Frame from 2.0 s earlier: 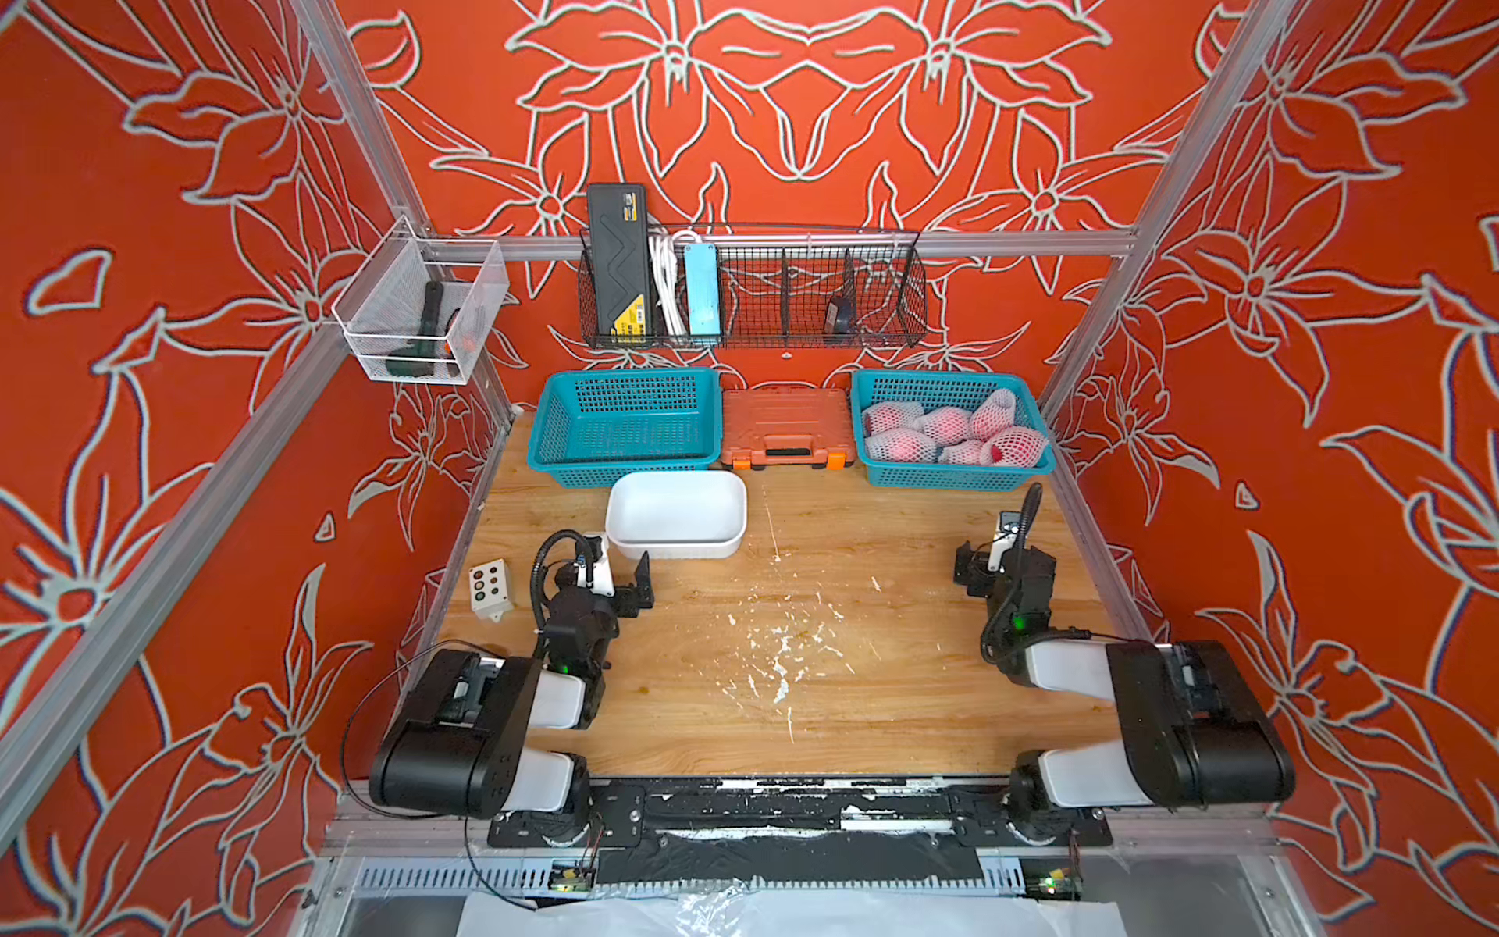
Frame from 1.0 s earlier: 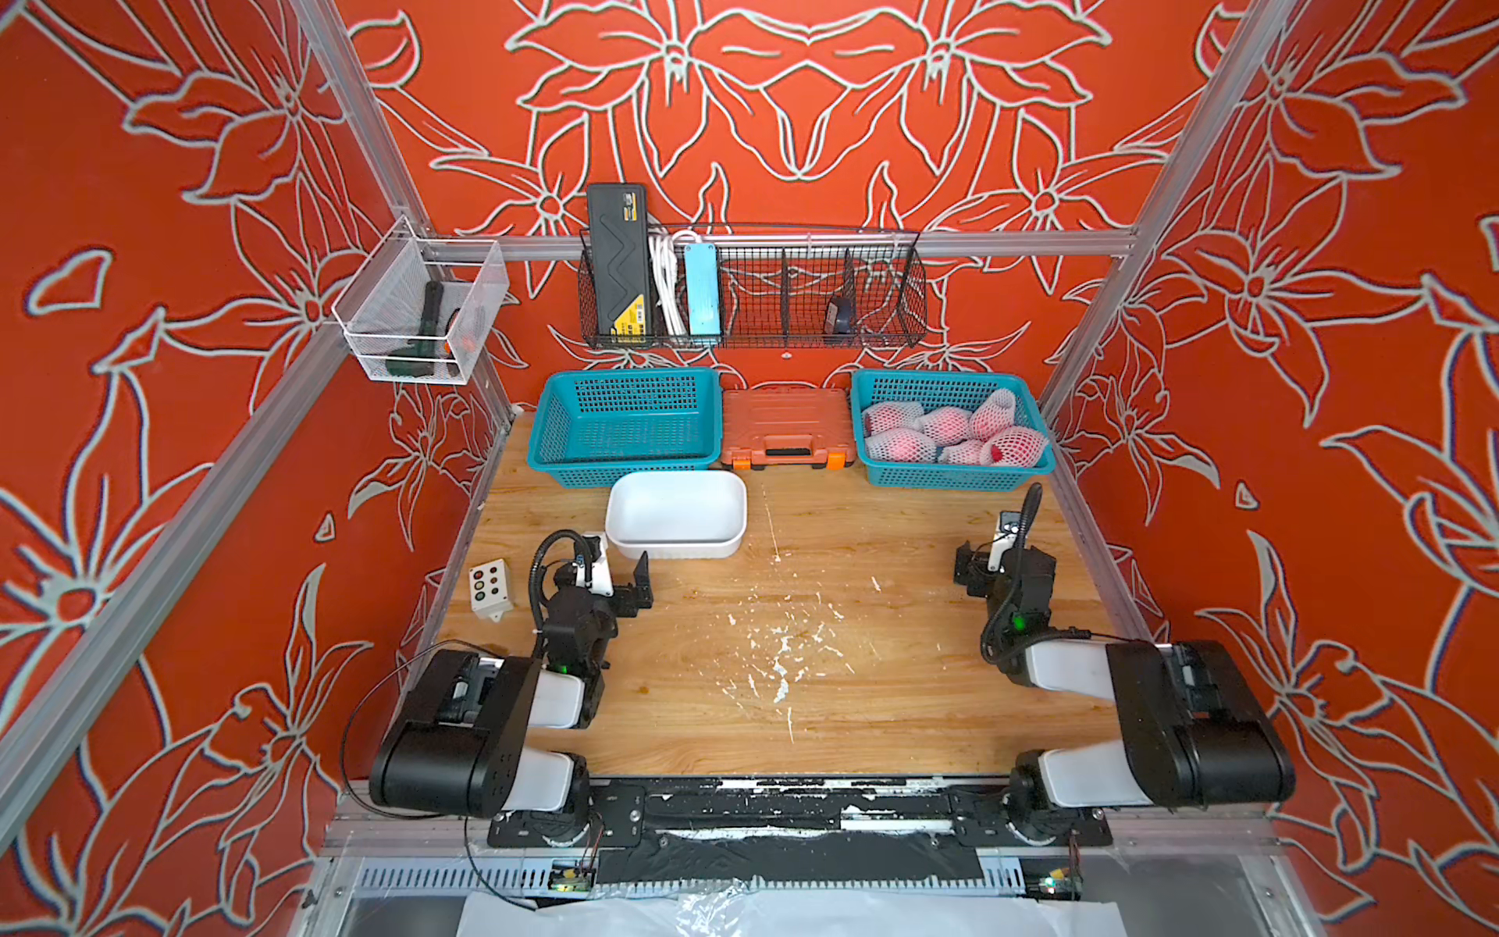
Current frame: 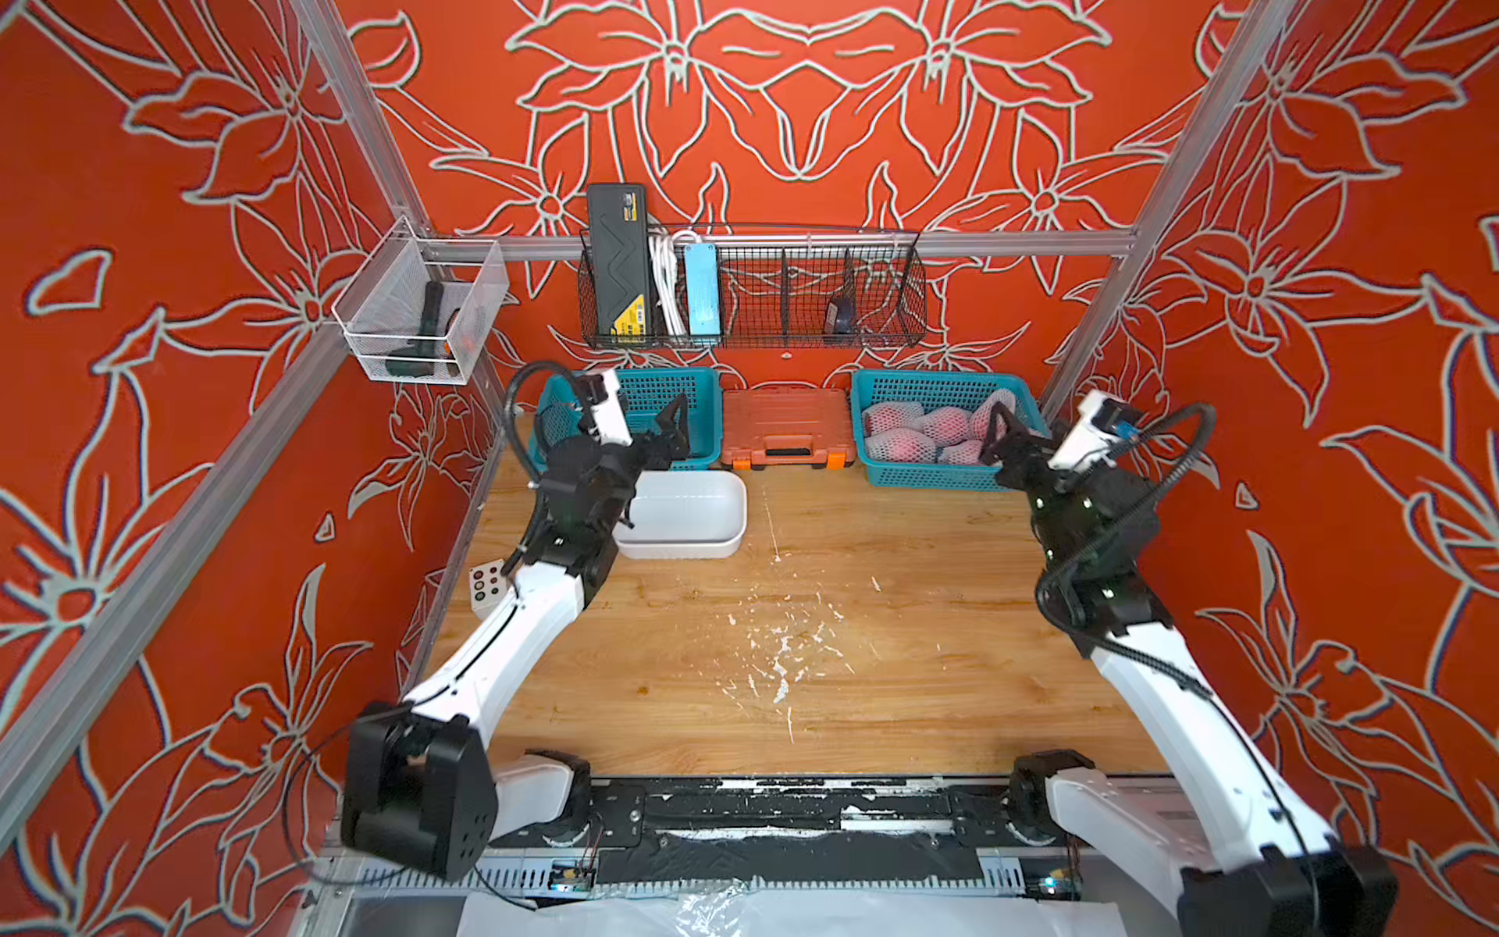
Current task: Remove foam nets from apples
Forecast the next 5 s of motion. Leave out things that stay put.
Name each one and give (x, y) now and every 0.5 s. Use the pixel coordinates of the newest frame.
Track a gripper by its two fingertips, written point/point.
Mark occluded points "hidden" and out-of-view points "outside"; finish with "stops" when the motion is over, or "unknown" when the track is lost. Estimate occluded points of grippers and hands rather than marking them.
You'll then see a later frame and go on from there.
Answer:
red apple: (1016, 447) hidden (1016, 447) (1016, 447) (1009, 447) (1004, 449) (1002, 450) (1008, 430) (944, 457) (876, 550) (844, 599)
white foam net: (1014, 447) hidden (1014, 447) (1014, 447) (1009, 447) (1002, 447) (1000, 447) (1006, 425) (944, 451) (875, 540) (842, 588)
robot's left gripper: (630, 398)/(686, 397) (756, 436)/(803, 455) (788, 477)/(831, 502) (793, 480)/(836, 506) (793, 484)/(835, 510) (792, 486)/(835, 512) (789, 488)/(832, 514) (779, 478)/(825, 503) (735, 541)/(782, 561) (696, 576)/(744, 592) (688, 583)/(736, 597)
robot's right gripper: (989, 406)/(1047, 421) (909, 410)/(959, 414) (1008, 408)/(1059, 424) (1000, 426)/(1052, 446) (985, 428)/(1035, 447) (976, 435)/(1023, 453) (980, 439)/(1018, 454) (996, 404)/(1034, 418) (941, 416)/(978, 427) (839, 554)/(873, 552) (815, 593)/(846, 583)

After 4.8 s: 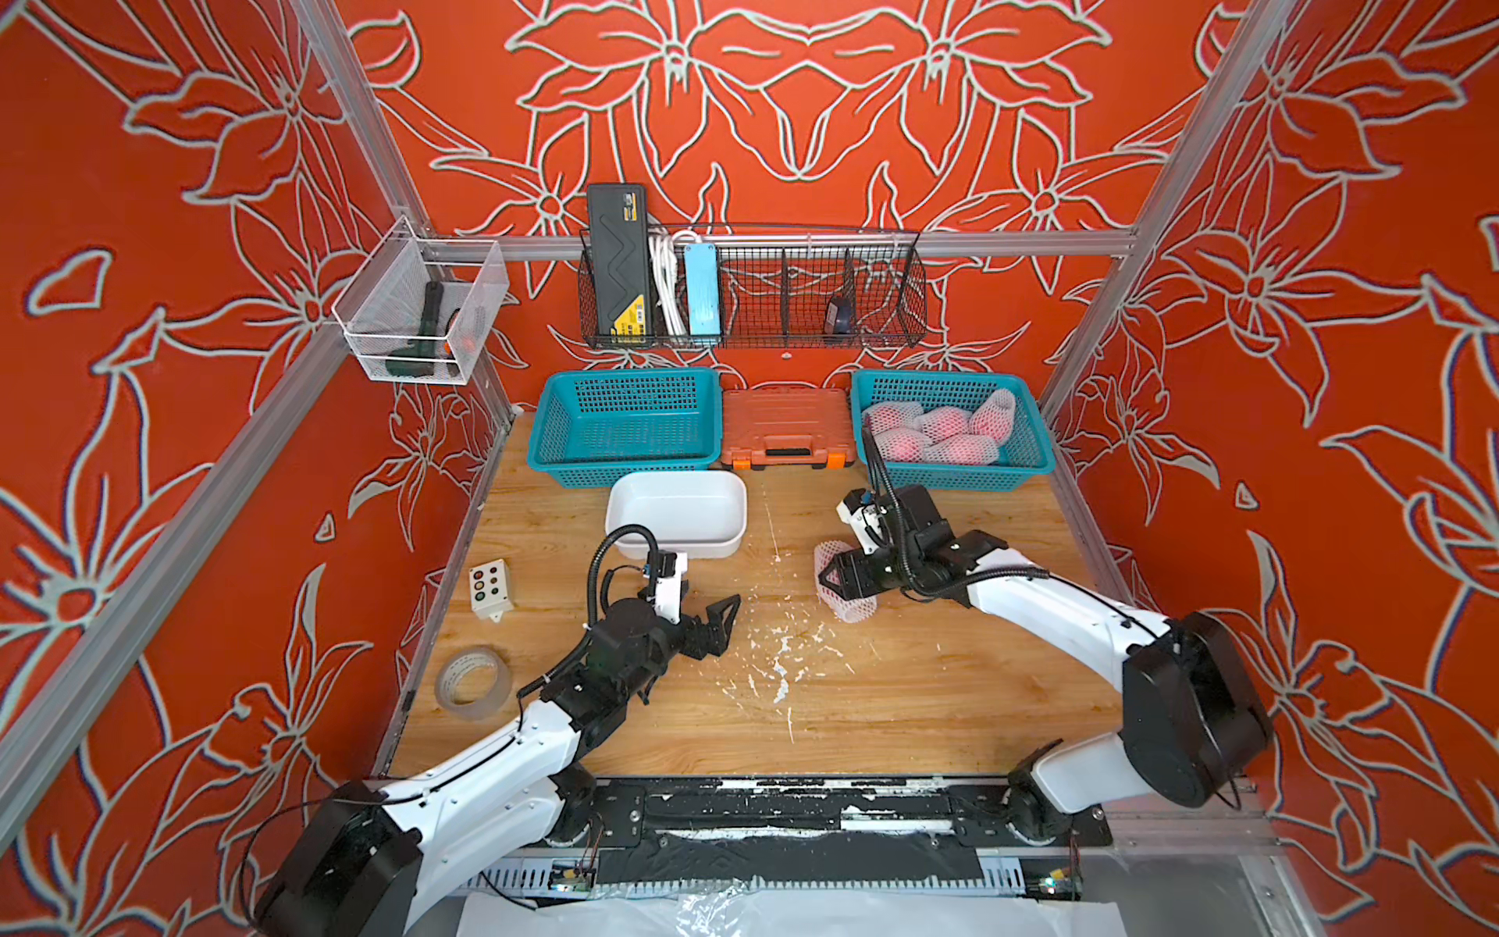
robot's right gripper: (820, 580)/(852, 571) (807, 596)/(842, 583) (801, 543)/(850, 527) (872, 576)/(921, 576) (844, 586)/(883, 586) (839, 595)/(872, 594) (847, 585)/(854, 585) (851, 573)/(860, 573) (865, 560)/(898, 559) (854, 580)/(889, 591) (852, 578)/(865, 583)

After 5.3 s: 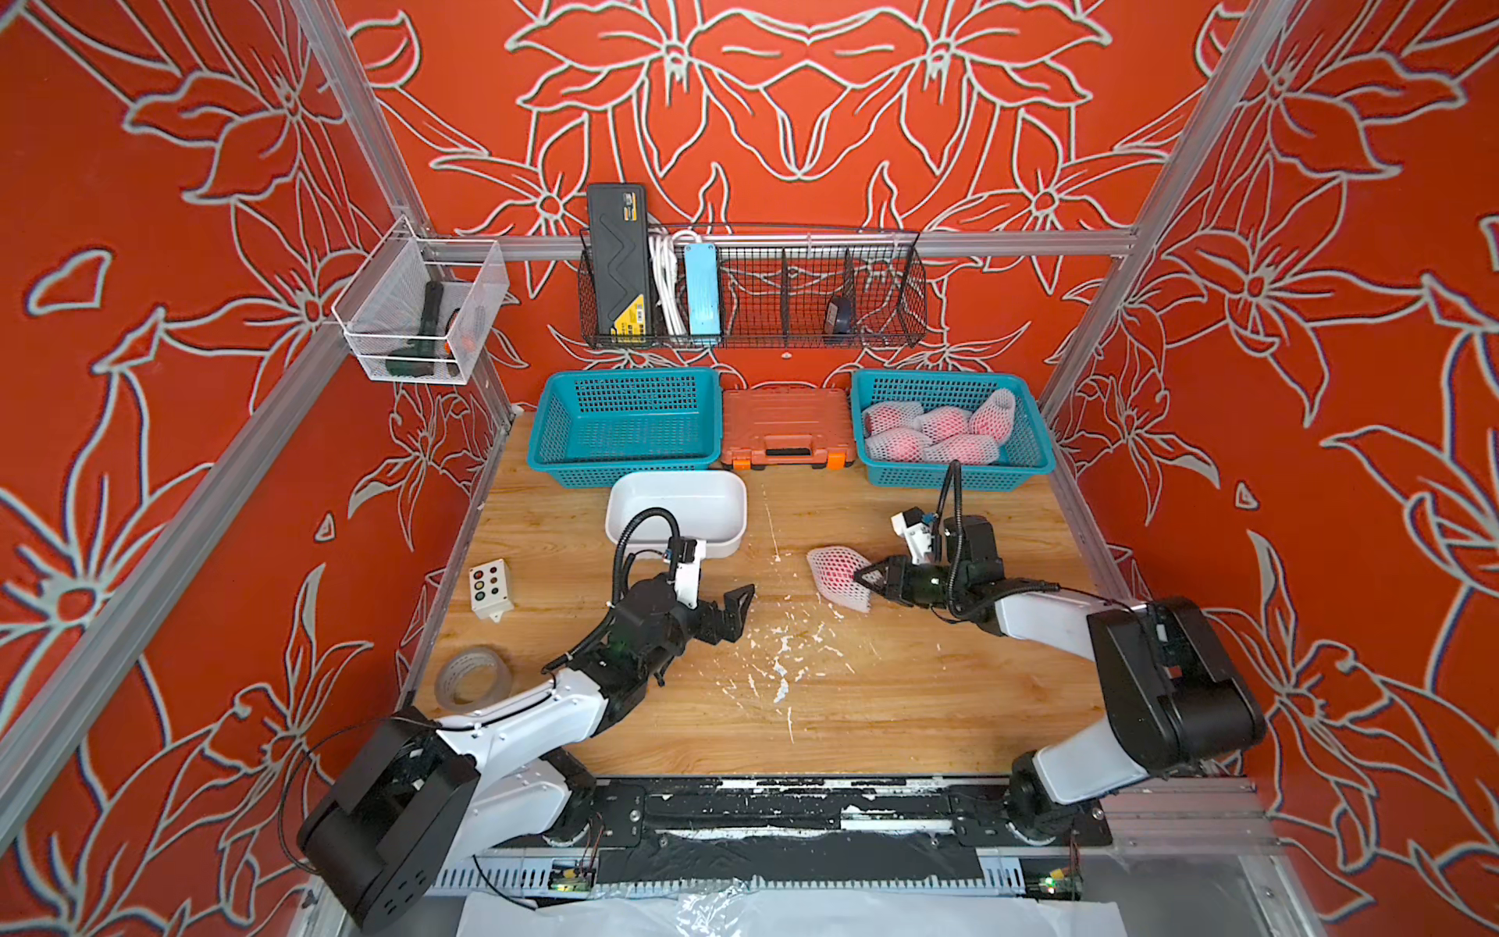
white foam net: (841, 576) (855, 560) (846, 568) (835, 578) (824, 587) (820, 578) (820, 576) (817, 576) (815, 576) (819, 570) (817, 551)
robot's right gripper: (855, 577)/(863, 581) (860, 557)/(862, 557) (862, 573)/(864, 572) (850, 590)/(852, 589) (819, 580)/(830, 574) (802, 556)/(828, 544) (848, 562)/(894, 554) (813, 569)/(852, 555) (803, 564)/(827, 556) (810, 555)/(812, 555) (805, 532)/(807, 531)

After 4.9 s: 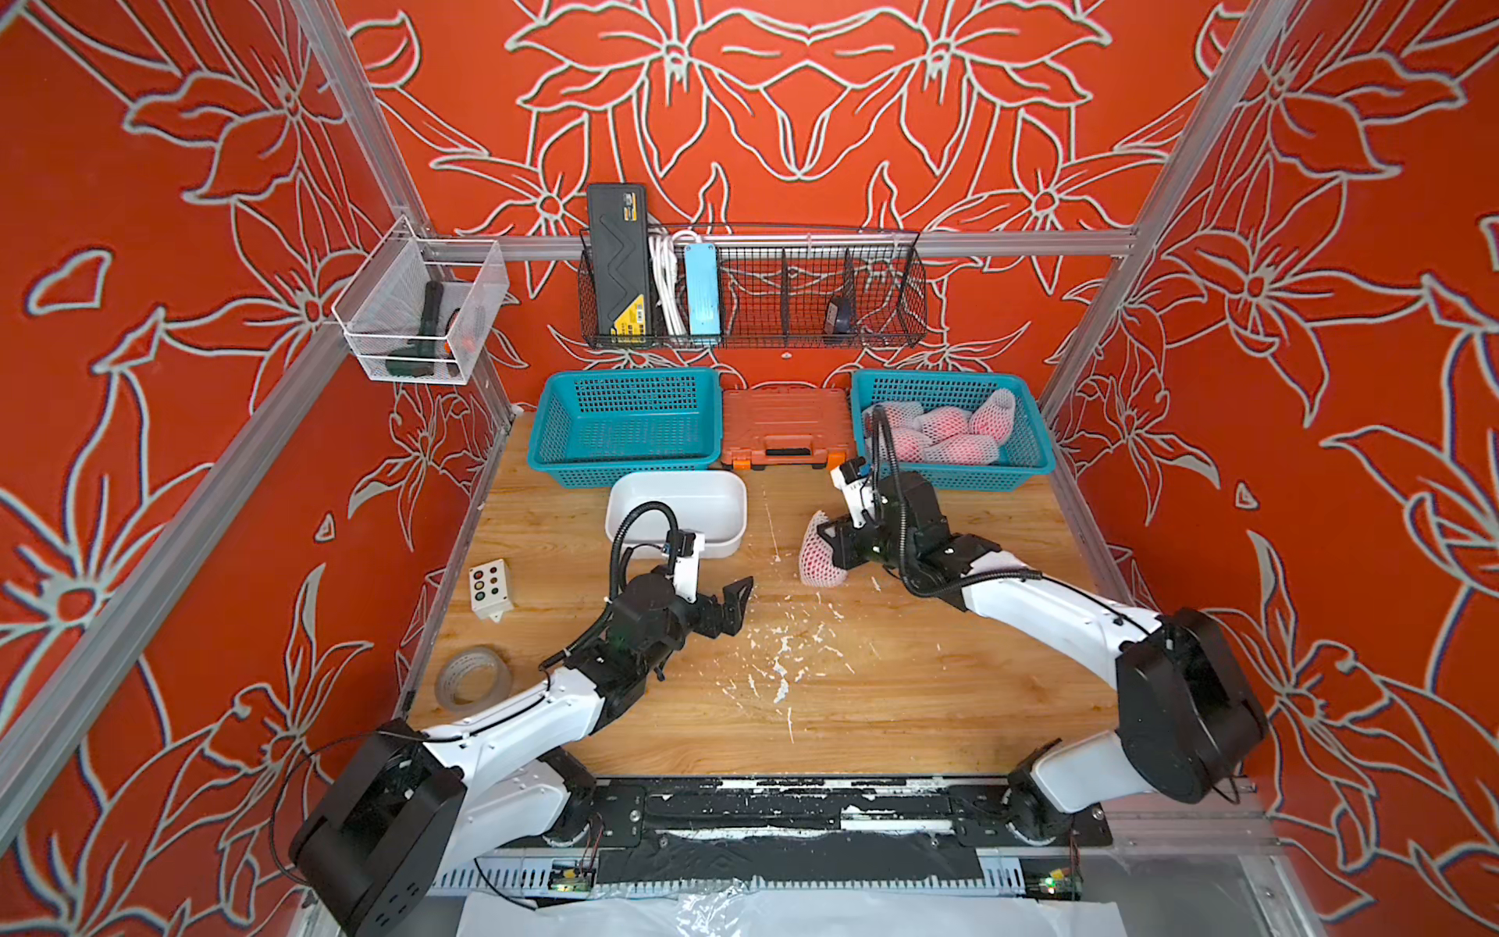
white foam net: (822, 550) (804, 553) (803, 558) (757, 478) (728, 474) (704, 497) (691, 512) stops
robot's left gripper: (699, 565)/(751, 580) (699, 565)/(751, 580) (700, 566)/(751, 582) (648, 541)/(697, 539) (633, 559)/(677, 551) (632, 569)/(676, 561) (637, 567)/(681, 560) (658, 569)/(703, 569) (675, 554)/(726, 563) (687, 523)/(734, 535) (708, 524)/(759, 542)
robot's right gripper: (815, 531)/(817, 530) (802, 528)/(804, 528) (800, 527)/(802, 526) (777, 445)/(779, 445) (710, 459)/(711, 460) (683, 466)/(694, 470) (699, 484)/(733, 481) (706, 491)/(731, 484) (690, 476)/(719, 474) (681, 475)/(706, 479) (761, 452)/(792, 451)

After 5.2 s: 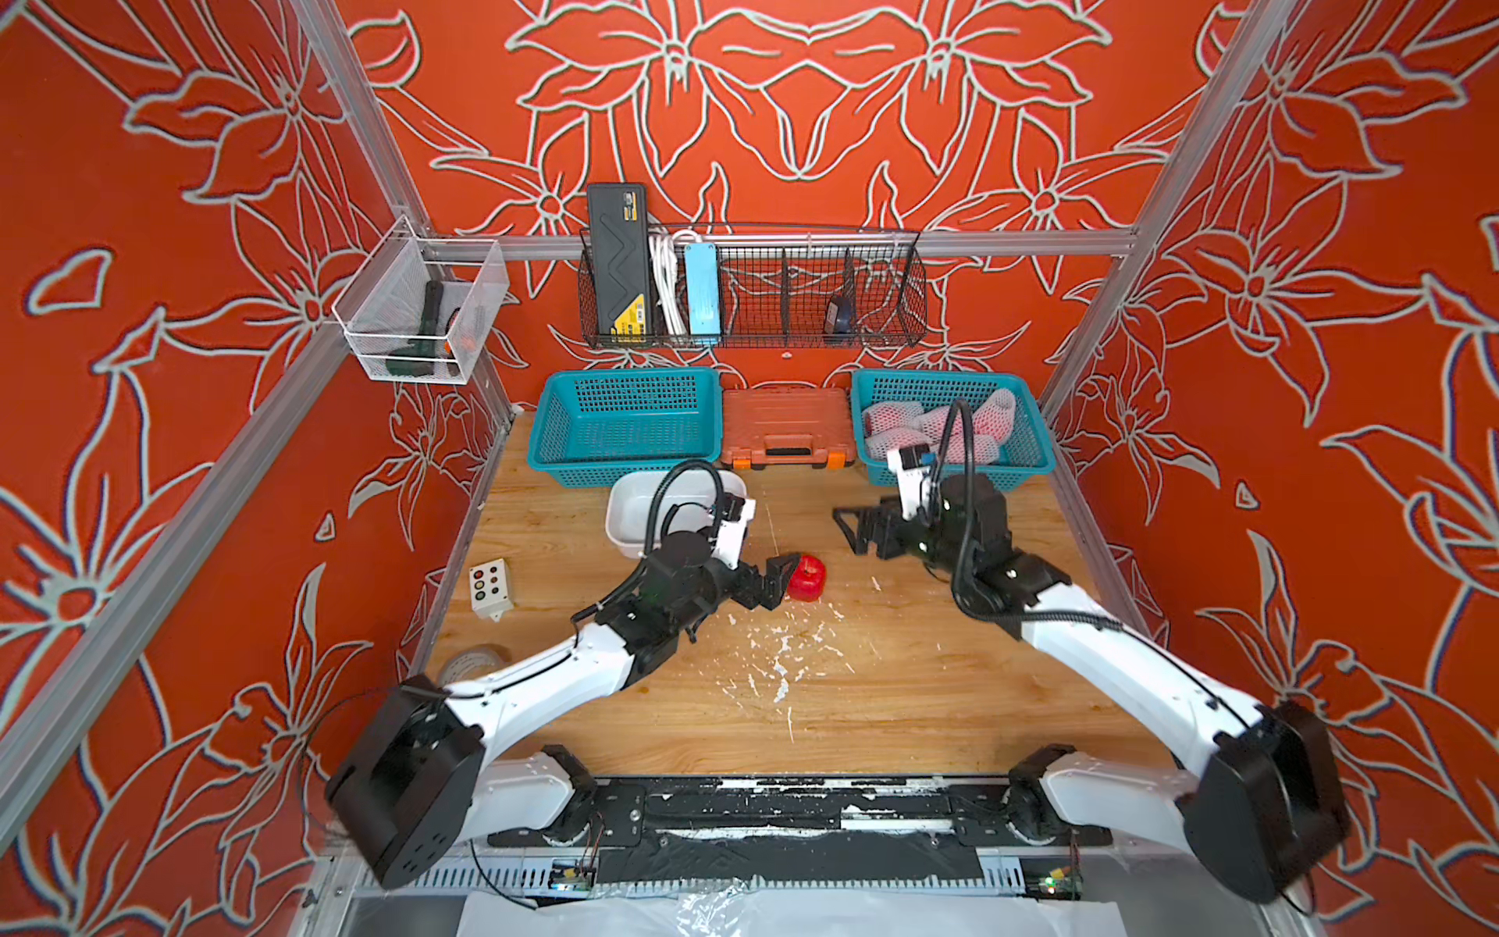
red apple: (803, 576) (809, 574) (820, 574) (824, 572) (737, 454) (693, 414) hidden hidden hidden hidden (628, 436)
robot's left gripper: (750, 533)/(799, 558) (792, 569)/(837, 596) (796, 565)/(841, 592) (813, 565)/(841, 583) (725, 413)/(756, 419) (678, 414)/(707, 415) (676, 394)/(711, 395) (670, 398)/(715, 399) (661, 389)/(708, 393) (678, 416)/(731, 422) (797, 531)/(844, 566)
robot's right gripper: (835, 514)/(880, 503) (877, 604)/(924, 584) (877, 594)/(925, 574) (873, 597)/(921, 580) (872, 595)/(920, 579) (874, 592)/(921, 577) (877, 587)/(925, 574) (879, 586)/(928, 574) (886, 580)/(937, 566) (863, 439)/(920, 435) (922, 389)/(971, 394)

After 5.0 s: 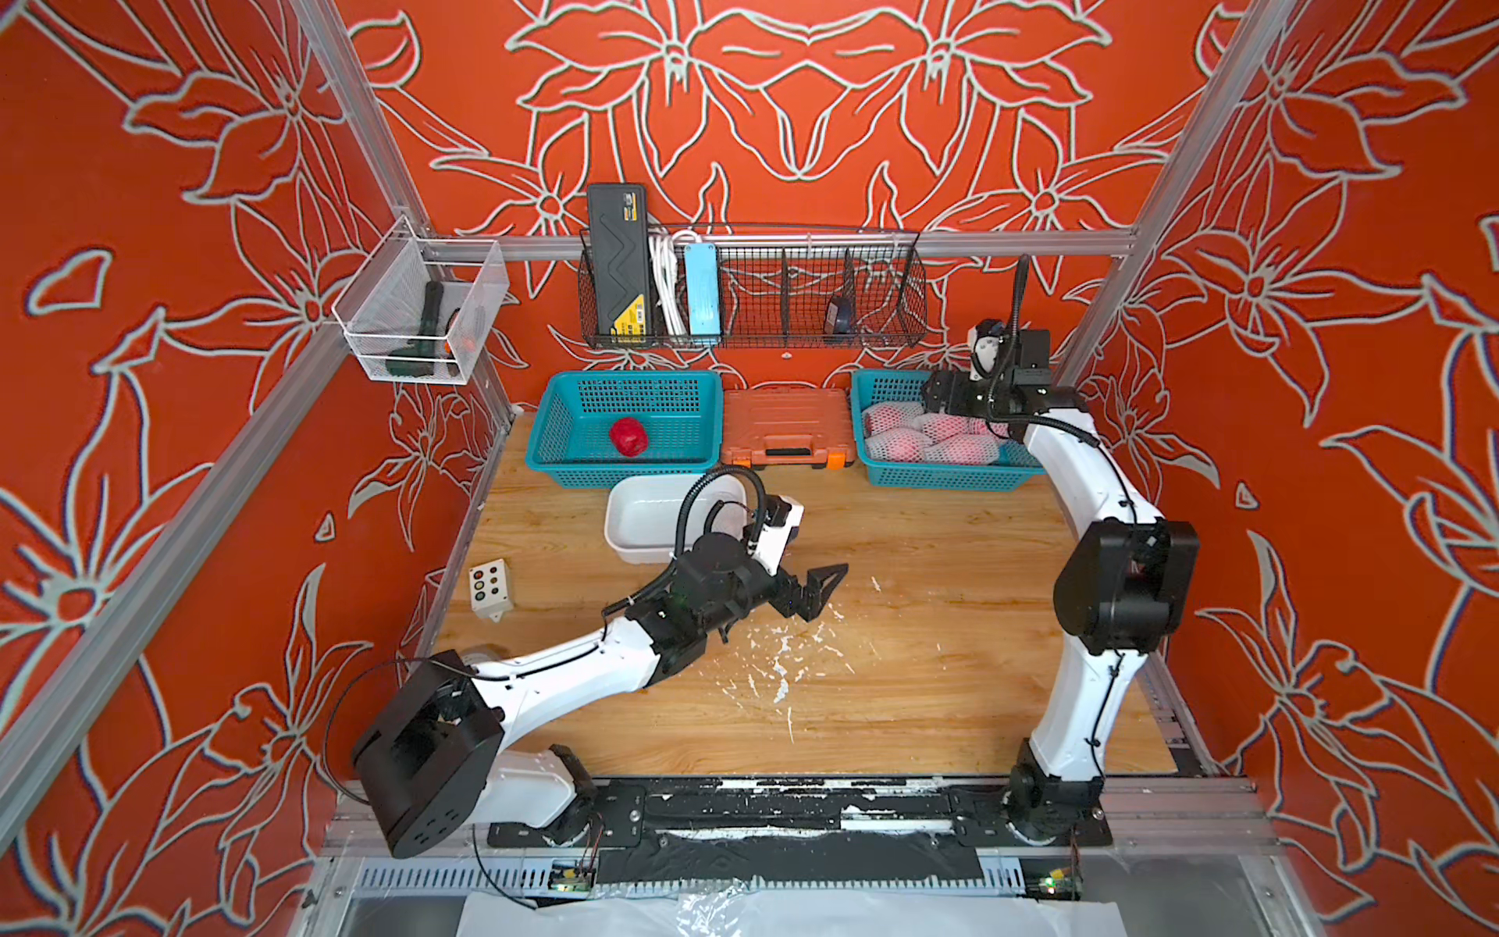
robot's left gripper: (797, 531)/(844, 566) (788, 558)/(833, 594) (786, 561)/(831, 596) (786, 567)/(831, 602) (787, 572)/(831, 606) (788, 570)/(832, 604) (784, 565)/(829, 599) (778, 565)/(824, 599) stops
robot's right gripper: (922, 389)/(971, 394) (902, 436)/(944, 439) (945, 434)/(995, 433) (946, 453)/(996, 452) (942, 462)/(988, 461) (947, 460)/(983, 459) (957, 417)/(993, 416) (972, 417)/(1023, 422) (960, 452)/(1009, 463) (947, 454)/(980, 467) (953, 433)/(984, 446)

